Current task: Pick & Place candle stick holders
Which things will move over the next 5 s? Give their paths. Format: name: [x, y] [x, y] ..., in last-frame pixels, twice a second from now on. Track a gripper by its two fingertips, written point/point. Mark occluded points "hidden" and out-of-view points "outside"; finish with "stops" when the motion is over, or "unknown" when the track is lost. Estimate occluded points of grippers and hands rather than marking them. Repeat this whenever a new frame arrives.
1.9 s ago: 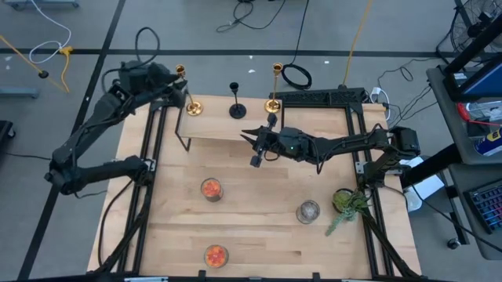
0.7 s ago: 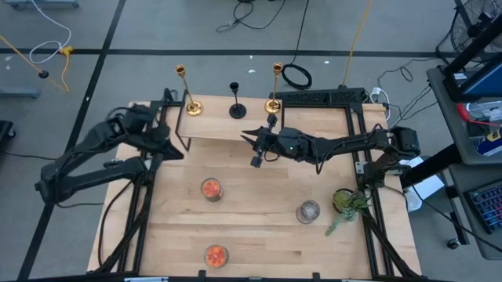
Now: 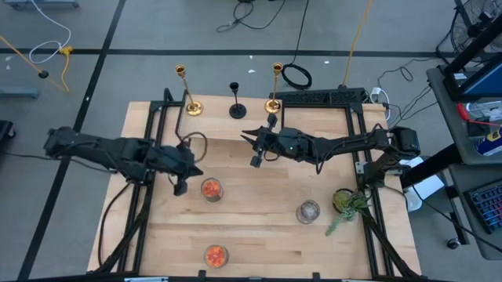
smoky glass jar with orange candle: [212, 190] [212, 190] [211, 189] [210, 189] [205, 166] [199, 139] [197, 133] [195, 127] [194, 122] stops
robot's left gripper: [203, 172]/[203, 173] [208, 172]/[209, 177] [206, 174]/[207, 181] [209, 178]/[209, 178] [217, 161]/[217, 161] [194, 126]/[194, 127] [184, 111]/[184, 111] [186, 111]/[186, 112] [185, 109]/[186, 110] [182, 108]/[183, 109] [189, 137]/[189, 139]

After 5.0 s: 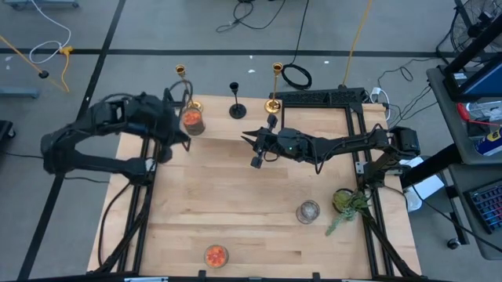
clear glass jar with orange candle: [216, 256] [216, 256] [216, 256] [216, 256] [216, 256] [216, 256] [215, 253] [227, 222] [235, 170] [234, 136] [231, 122]
robot's left gripper: [189, 137]/[189, 139] [209, 184]/[209, 186] [217, 204]/[215, 208] [222, 211]/[218, 218] [222, 232]/[218, 240] [224, 240]/[220, 248] [221, 241]/[220, 243] [230, 216]/[230, 217] [231, 155]/[231, 155] [232, 119]/[232, 119] [228, 110]/[228, 110]
robot's right gripper: [242, 135]/[243, 132] [242, 136]/[243, 133] [242, 136]/[243, 133] [243, 139]/[245, 136] [242, 160]/[242, 157] [249, 190]/[248, 187] [249, 196]/[248, 193] [248, 195]/[248, 192] [251, 197]/[251, 194] stops

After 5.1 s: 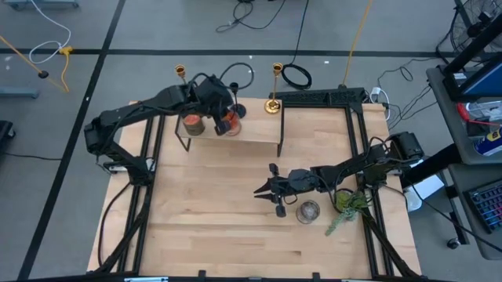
gray glass candle jar: [307, 211] [307, 211] [307, 211] [307, 211] [307, 211] [307, 211] [307, 211] [307, 211] [309, 211] [299, 191] [280, 157]
robot's left gripper: [228, 110]/[228, 110] [230, 107]/[231, 111] [227, 105]/[229, 108] [223, 109]/[224, 112] [215, 132]/[215, 136] [219, 165]/[219, 168] [219, 169]/[219, 173] stops
robot's right gripper: [254, 196]/[253, 193] [254, 196]/[253, 193] [254, 196]/[253, 193] [252, 196]/[252, 193] [254, 210]/[253, 207] [258, 210]/[257, 207] [289, 202]/[290, 196] [309, 205]/[311, 199] [313, 201]/[314, 198] [308, 198]/[309, 198] [265, 147]/[265, 147]

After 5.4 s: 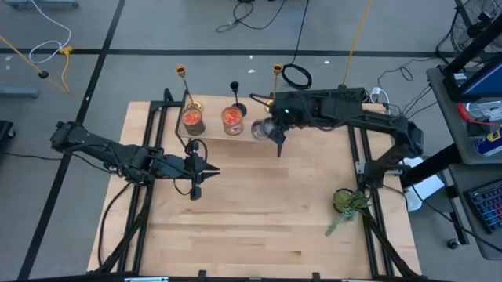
robot's left gripper: [219, 169]/[219, 173] [219, 169]/[219, 173] [219, 169]/[219, 173] [219, 169]/[219, 172] [195, 148]/[196, 151] [196, 153]/[196, 156] [193, 151]/[194, 155] [194, 158]/[194, 162] [197, 160]/[198, 163] [198, 151]/[199, 154] [200, 152]/[200, 155]
robot's right gripper: [273, 119]/[273, 119] [278, 116]/[278, 116] [277, 116]/[278, 113] [271, 115]/[274, 111] [288, 138]/[289, 132] [302, 165]/[302, 160] [313, 169]/[312, 164] [316, 171]/[316, 166] [317, 171]/[316, 166] [317, 177]/[316, 173] [316, 180]/[315, 176]

